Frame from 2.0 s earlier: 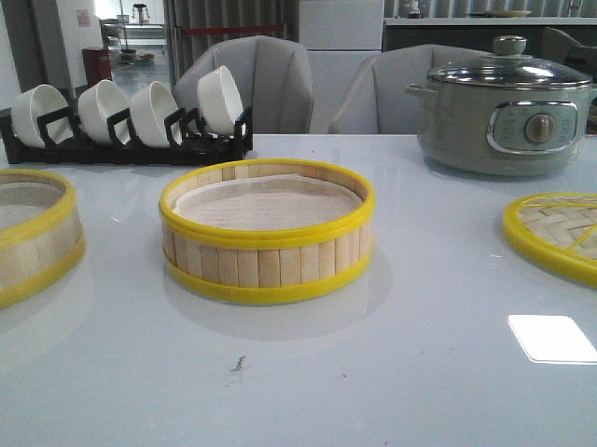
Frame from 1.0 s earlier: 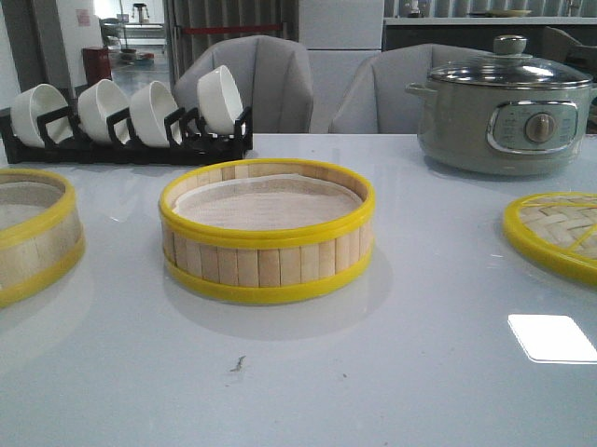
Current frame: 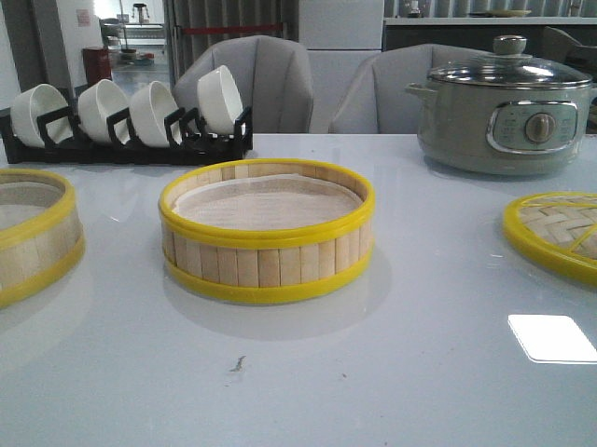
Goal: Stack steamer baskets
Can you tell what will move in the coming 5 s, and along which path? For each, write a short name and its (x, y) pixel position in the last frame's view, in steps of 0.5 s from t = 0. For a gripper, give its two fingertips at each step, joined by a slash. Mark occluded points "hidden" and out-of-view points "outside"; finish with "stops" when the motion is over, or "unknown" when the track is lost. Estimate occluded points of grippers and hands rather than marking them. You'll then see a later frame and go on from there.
bamboo steamer basket with yellow rims: (34, 237) (34, 237) (34, 237) (34, 237) (34, 237) (59, 196) (148, 130) (229, 171) (252, 172) (265, 173) (265, 174)
robot's left gripper: outside outside outside/(28, 125) (53, 205)/(98, 206) (69, 251)/(106, 252) (98, 196)/(110, 196) (245, 106)/(257, 106) (334, 160)/(346, 162) (368, 180)/(381, 182) (367, 185)/(380, 188) (366, 186)/(379, 189)

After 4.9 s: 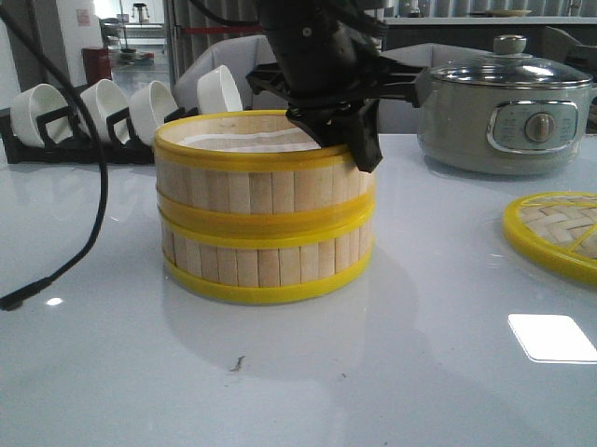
robot's left gripper: (366, 186)/(379, 189) (359, 185)/(385, 191) (360, 165)/(399, 172) (381, 68)/(393, 68) outside outside outside outside outside stops

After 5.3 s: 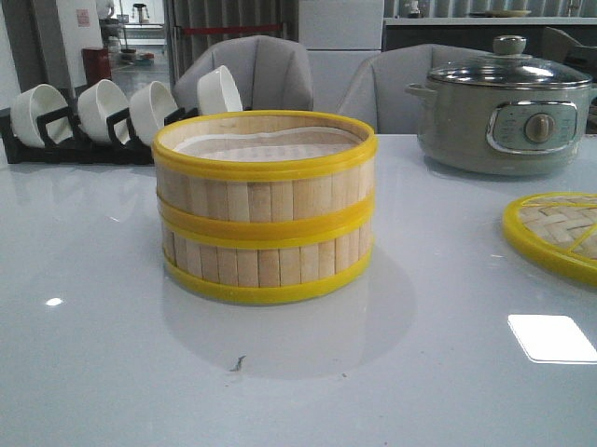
woven steamer lid with yellow rim: (562, 235) (562, 235) (562, 235) (562, 235) (562, 235) (562, 235) (561, 235) (558, 234) (549, 198) (475, 91) (282, 92)
robot's right gripper: outside outside outside outside outside outside outside outside outside (506, 22)/(531, 23) (285, 39)/(308, 40)

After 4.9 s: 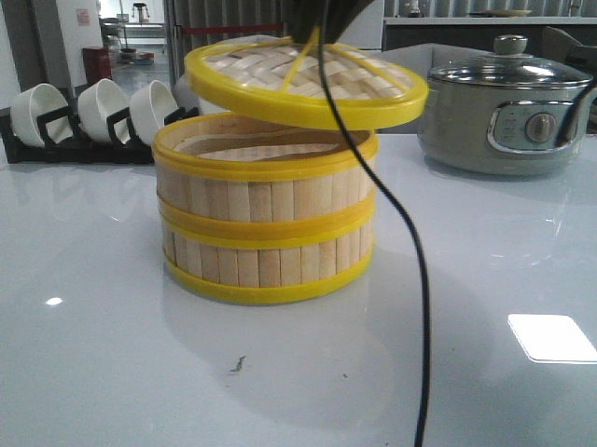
woven steamer lid with yellow rim: (306, 83) (252, 110) (262, 123) (267, 121) (263, 125) (262, 130) stops
robot's right gripper: (317, 28)/(340, 29) (260, 66)/(283, 66) (270, 73)/(291, 72) (276, 69)/(297, 68) (265, 76)/(287, 76) (265, 77)/(287, 77) (267, 81)/(289, 81) (248, 58)/(296, 59) outside outside outside

